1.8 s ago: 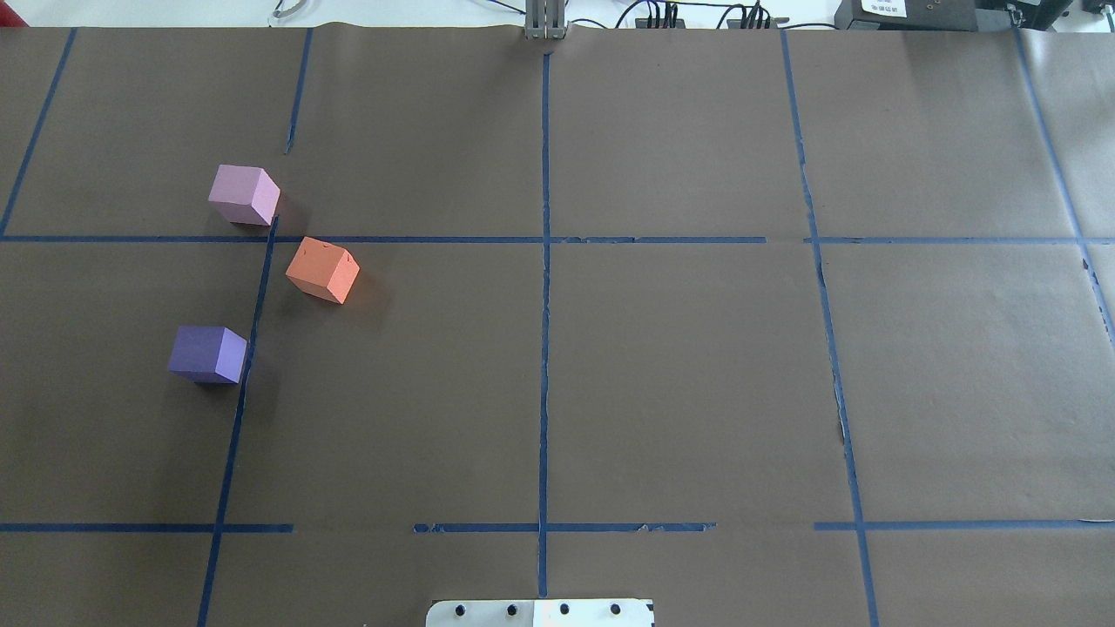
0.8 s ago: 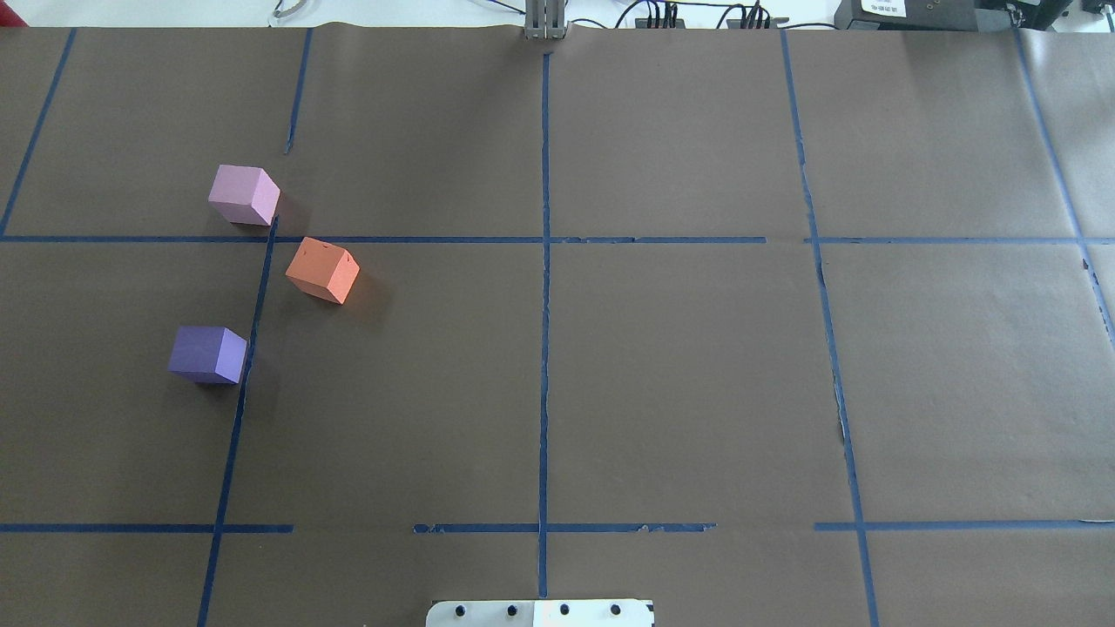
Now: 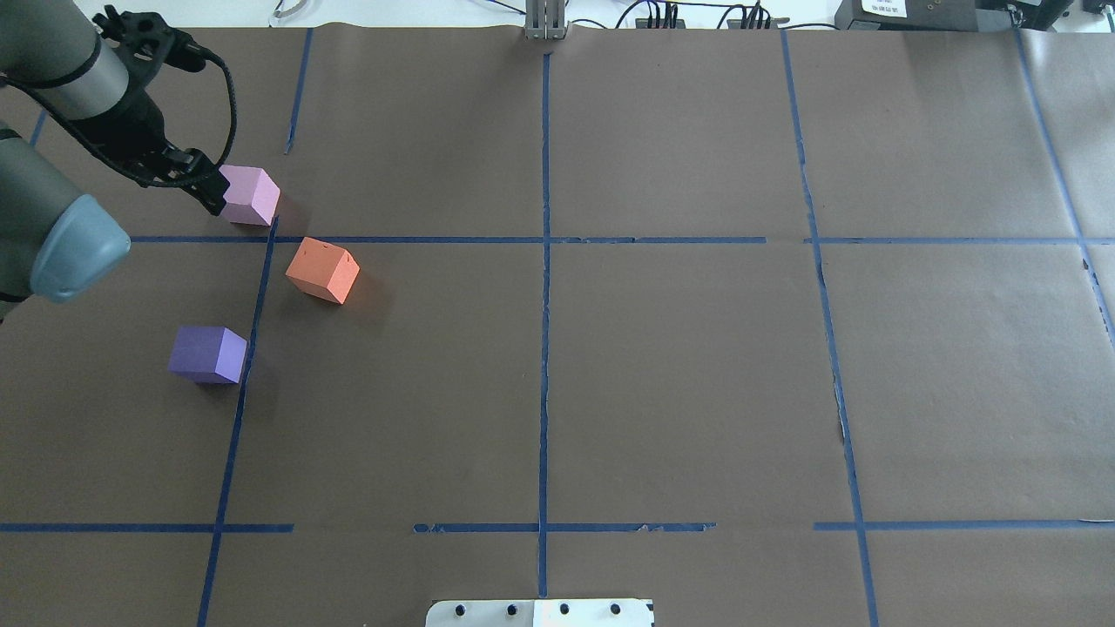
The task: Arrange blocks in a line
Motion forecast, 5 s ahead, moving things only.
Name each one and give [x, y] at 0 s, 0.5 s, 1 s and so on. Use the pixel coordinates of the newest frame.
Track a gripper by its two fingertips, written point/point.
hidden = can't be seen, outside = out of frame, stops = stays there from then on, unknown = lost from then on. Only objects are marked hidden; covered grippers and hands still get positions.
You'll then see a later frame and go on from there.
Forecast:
orange block: [322, 270] [322, 270] [322, 270] [322, 270] [322, 270] [322, 270] [323, 270] [330, 272] [324, 255] [275, 217] [189, 206]
robot's left gripper: [148, 180]/[213, 208] [196, 214]/[256, 240] [239, 238]/[296, 259] [259, 249]/[315, 269] [278, 263]/[333, 280] [280, 267]/[335, 283] [290, 266]/[345, 281] [303, 274]/[351, 287] [308, 264]/[343, 273] [249, 215]/[288, 226] [163, 199]/[202, 214]

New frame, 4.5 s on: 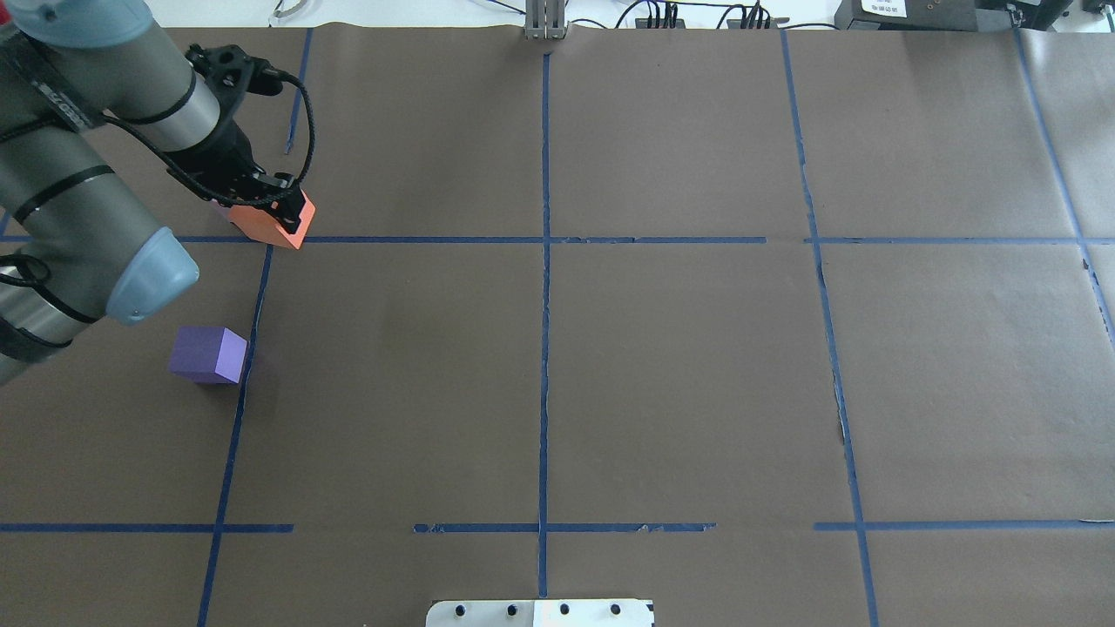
orange block: [272, 214] [184, 205] [181, 216] [193, 229] [205, 241] [213, 249] [219, 256] [224, 261] stops
robot's left gripper: [243, 212]/[283, 223] [160, 200]/[198, 215] [154, 218]/[193, 227] [175, 238]/[213, 245] [186, 247]/[223, 253] [193, 254]/[231, 258] [200, 262]/[237, 266] [201, 265]/[237, 269] [188, 260]/[246, 266] [192, 257]/[249, 262] [144, 208]/[207, 210]

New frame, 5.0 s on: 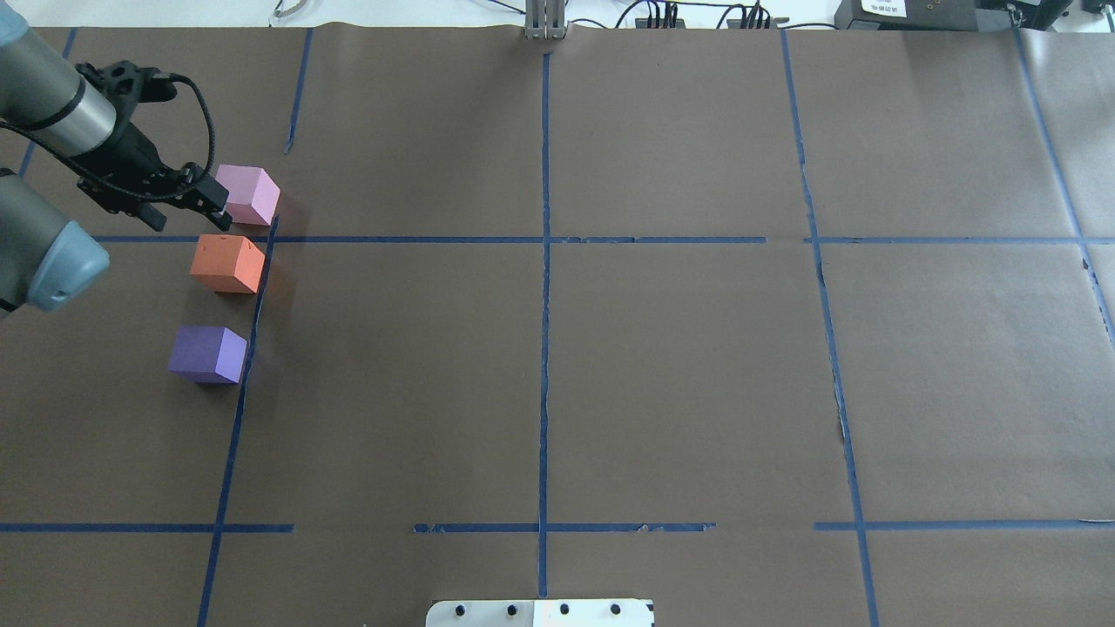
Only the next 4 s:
robot's left gripper: [153, 215]/[215, 216] outside/[51, 129] outside outside outside outside outside outside outside

